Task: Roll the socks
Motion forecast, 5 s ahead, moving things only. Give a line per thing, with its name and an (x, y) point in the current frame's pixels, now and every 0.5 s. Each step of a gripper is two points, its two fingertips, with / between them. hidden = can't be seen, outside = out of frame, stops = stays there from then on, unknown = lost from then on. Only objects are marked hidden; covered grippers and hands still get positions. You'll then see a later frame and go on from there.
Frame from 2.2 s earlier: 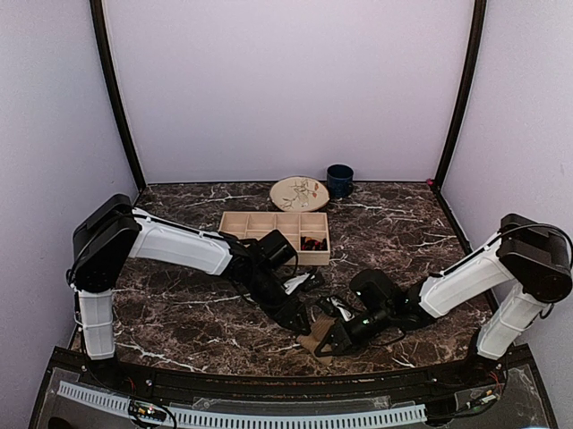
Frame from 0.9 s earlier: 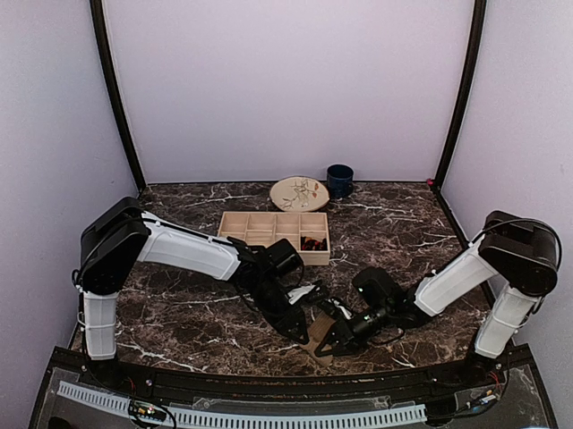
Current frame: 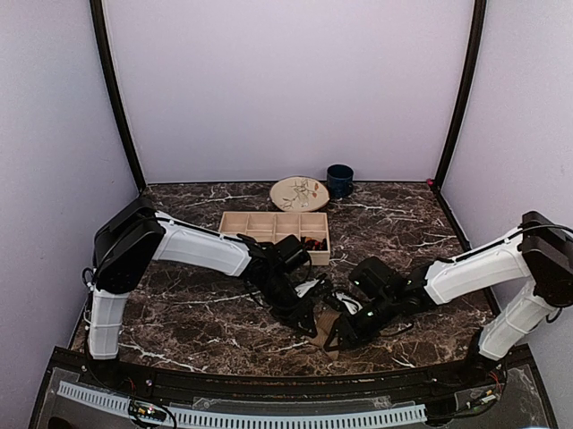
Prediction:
robot's left gripper: (313, 337)/(314, 337) (312, 340)/(313, 340) (311, 341)/(312, 341) (310, 341)/(311, 341) (310, 342)/(311, 342) (309, 341)/(310, 341) (304, 338)/(312, 337) (295, 329)/(305, 329) (295, 327)/(303, 328) (295, 323)/(303, 325) (299, 320)/(306, 323)
robot's right gripper: (326, 347)/(335, 346) (332, 336)/(343, 330) (326, 340)/(340, 325) (319, 352)/(331, 333) (322, 356)/(331, 339) (325, 352)/(328, 346) (322, 353)/(324, 350) (321, 351)/(323, 349) (324, 350)/(325, 348) stops

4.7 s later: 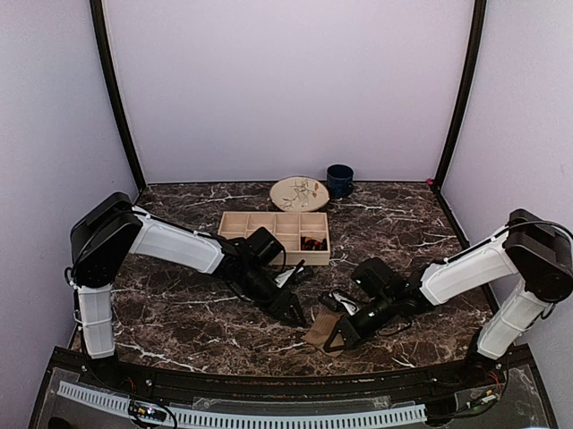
robot's left gripper: (297, 322)/(304, 324) (305, 320)/(311, 323) (309, 327)/(315, 331) (309, 326)/(314, 331) (305, 331)/(309, 338) (304, 337)/(308, 345) (303, 342)/(306, 347) (305, 345)/(307, 347) stops
robot's right gripper: (326, 349)/(327, 349) (325, 348)/(326, 348) (323, 347)/(324, 348) (325, 353)/(326, 354) (322, 350)/(323, 351) (321, 351)/(322, 352) (320, 350)/(321, 351) (318, 350)/(323, 351) (321, 349)/(327, 350) (332, 337)/(340, 336) (336, 334)/(346, 323)

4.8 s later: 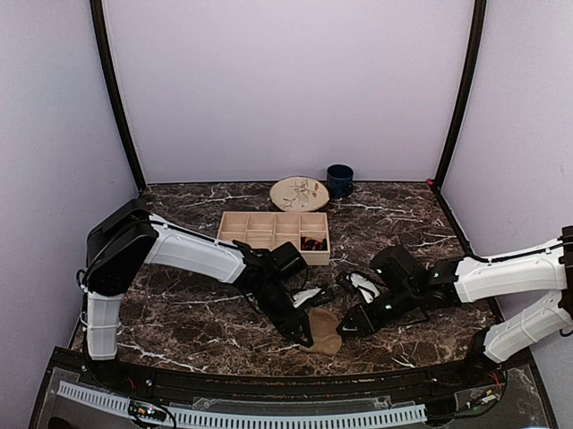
tan socks: (322, 332) (322, 332) (322, 332) (322, 334) (322, 335) (316, 339) (314, 340) (317, 337) (320, 335) (319, 336) (317, 340)
robot's left gripper: (308, 344)/(310, 345) (308, 344)/(310, 345) (308, 345)/(309, 346) (307, 346)/(308, 347) (306, 346)/(308, 347) (301, 339)/(307, 341) (297, 334)/(303, 336) (289, 322)/(296, 323) (285, 316)/(292, 317) (293, 320)/(299, 324) (298, 322)/(302, 327)
robot's right gripper: (338, 331)/(347, 325) (323, 342)/(334, 324) (322, 353)/(331, 333) (323, 356)/(329, 340) (320, 355)/(322, 350) (315, 356)/(317, 352) (315, 354)/(317, 352) (318, 355)/(320, 353) (324, 351)/(326, 351) stops

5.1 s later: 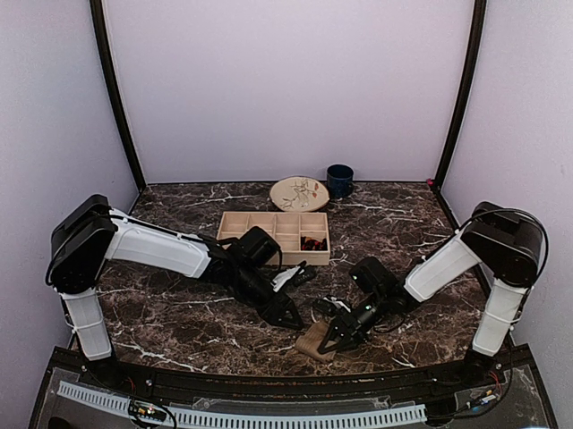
tan socks: (317, 340) (317, 342) (317, 342) (317, 342) (317, 342) (320, 344) (324, 344) (326, 345) (329, 348) stops
robot's left gripper: (297, 322)/(302, 328) (303, 331)/(307, 338) (309, 340)/(313, 348) (308, 343)/(312, 352) (309, 347)/(312, 355) (313, 351)/(314, 354) (315, 354)/(316, 356) stops
robot's right gripper: (321, 352)/(322, 353) (322, 355)/(323, 355) (322, 355)/(324, 355) (322, 354)/(324, 356) (322, 354)/(324, 356) (321, 353)/(326, 357) (329, 345)/(335, 348) (342, 333)/(350, 334) (353, 323)/(364, 318) (336, 352)/(350, 335) (331, 361)/(345, 341)

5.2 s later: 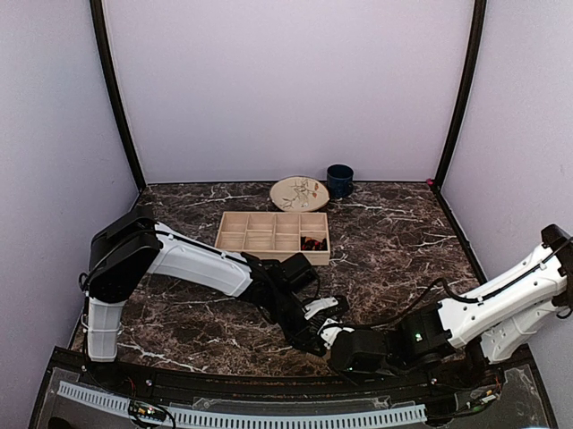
tan socks: (330, 349) hidden hidden hidden (310, 340) (308, 338) (307, 335) (312, 333) (319, 332) (322, 334) (325, 334)
robot's left gripper: (318, 354)/(320, 355) (318, 354)/(320, 356) (316, 353)/(317, 355) (310, 350)/(312, 353) (299, 338)/(304, 341) (291, 327)/(298, 329) (278, 311)/(286, 312) (272, 311)/(279, 314) (292, 311)/(298, 318) (298, 323)/(304, 332) (305, 323)/(311, 334)
robot's right gripper: (329, 363)/(342, 342) (327, 367)/(339, 347) (326, 364)/(334, 351) (322, 359)/(324, 356) (309, 354)/(311, 351) (308, 349)/(310, 347) (312, 345)/(314, 344) (321, 340)/(323, 340) (326, 338)/(327, 339) stops

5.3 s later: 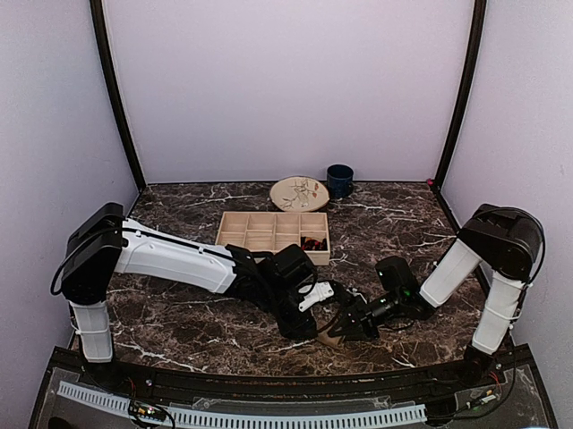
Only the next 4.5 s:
tan socks: (327, 334) (327, 334) (327, 334) (327, 334) (329, 335) (330, 335) (334, 335) (338, 335) (346, 336) (353, 336)
robot's left gripper: (310, 324)/(315, 336) (312, 324)/(317, 340) (314, 312)/(318, 329) (312, 329)/(315, 347) (317, 332)/(319, 349) (320, 330)/(322, 347) (322, 328)/(325, 348) (326, 325)/(328, 342) (330, 333)/(331, 343) (345, 335)/(346, 343)
robot's right gripper: (330, 335)/(331, 337) (331, 336)/(332, 338) (332, 336)/(333, 338) (331, 336)/(332, 338) (331, 335)/(332, 337) (331, 335)/(332, 337) (331, 336)/(332, 338) (331, 335)/(332, 336) (331, 332)/(337, 343) (338, 329)/(344, 344)

